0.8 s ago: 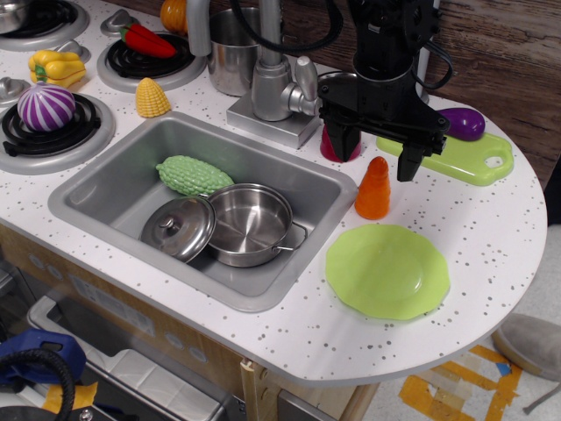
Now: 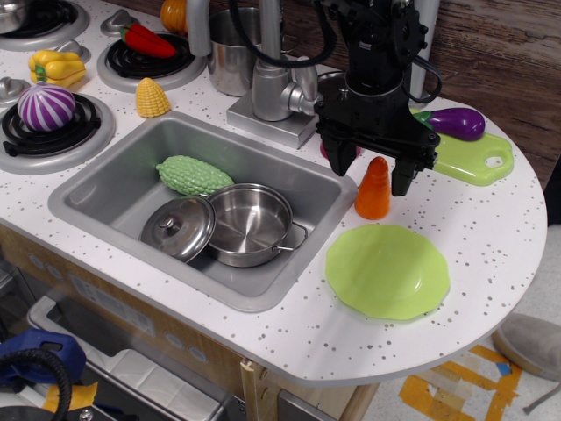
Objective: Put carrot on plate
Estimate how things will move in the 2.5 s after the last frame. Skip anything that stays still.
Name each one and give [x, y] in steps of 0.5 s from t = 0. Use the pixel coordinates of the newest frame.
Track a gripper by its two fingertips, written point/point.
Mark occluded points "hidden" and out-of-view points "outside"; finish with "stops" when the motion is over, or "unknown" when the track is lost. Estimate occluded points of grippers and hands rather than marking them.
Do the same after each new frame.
orange toy carrot: [373, 190] [372, 187] [370, 182] [373, 201] [380, 237] [382, 254]
black gripper: [340, 175]/[399, 196] [348, 175]/[398, 192] [352, 173]/[388, 186] [357, 195]/[390, 205] [363, 231]/[401, 241] [362, 247]/[411, 258]

